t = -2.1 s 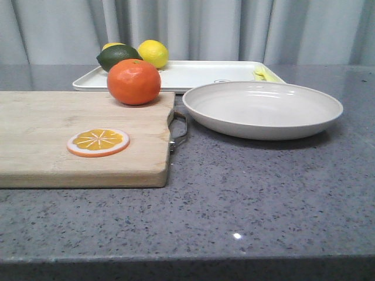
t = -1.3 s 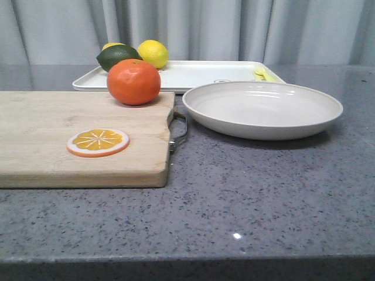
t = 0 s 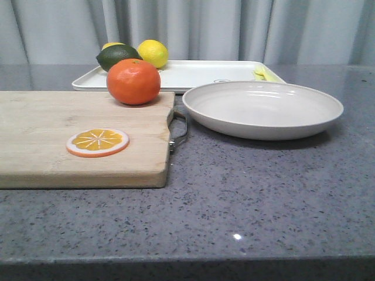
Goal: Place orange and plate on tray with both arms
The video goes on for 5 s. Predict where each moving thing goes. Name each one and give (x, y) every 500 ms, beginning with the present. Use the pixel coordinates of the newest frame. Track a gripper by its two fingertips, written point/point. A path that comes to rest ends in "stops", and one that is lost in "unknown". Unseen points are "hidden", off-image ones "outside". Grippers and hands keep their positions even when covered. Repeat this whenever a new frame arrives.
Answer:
whole orange: (134, 81) (134, 81) (134, 81) (134, 81) (134, 81) (134, 81) (134, 81) (134, 81) (134, 81) (136, 74) (161, 68)
robot's left gripper: outside outside outside outside outside (50, 1)/outside (116, 42)/(156, 33) (123, 63)/(162, 56) (127, 63)/(157, 57) (129, 62)/(156, 57) (154, 30)/(182, 21)

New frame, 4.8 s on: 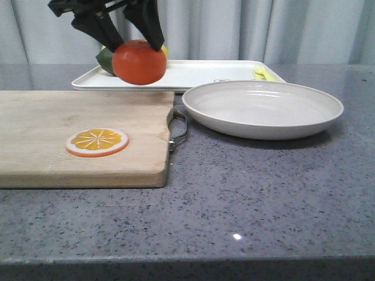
whole orange: (139, 62) (194, 77) (248, 93) (248, 96) stops
robot's left gripper: (135, 43)/(162, 36) (208, 27)/(239, 18) (245, 70)/(277, 65) (241, 74)/(281, 69) (244, 41)/(280, 32) (207, 10)/(212, 8) outside outside outside stops
robot's right gripper: outside outside outside outside outside outside outside outside outside (345, 46)/(368, 48) (324, 95)/(344, 96)

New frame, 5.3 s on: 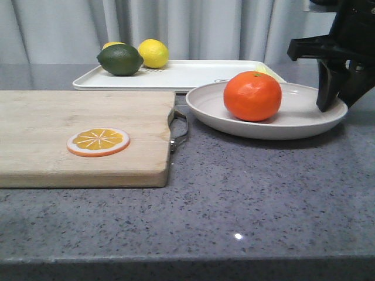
whole orange: (253, 96) (255, 96) (245, 82) (217, 35) (193, 30) (182, 43) (185, 41) (180, 55) (167, 61) (162, 64) (162, 64)
round white plate: (267, 110) (268, 109) (259, 95) (233, 47) (204, 40) (192, 52) (195, 50) (192, 64) (190, 71) stops
robot's right gripper: (324, 99)/(341, 100) (327, 96)/(331, 96) (324, 80)/(326, 81) (299, 21)/(302, 22) (260, 27)/(263, 28) (244, 41)/(246, 41) (244, 46)/(246, 47) (242, 54)/(244, 55) (238, 50)/(246, 53) (265, 24)/(265, 24) outside

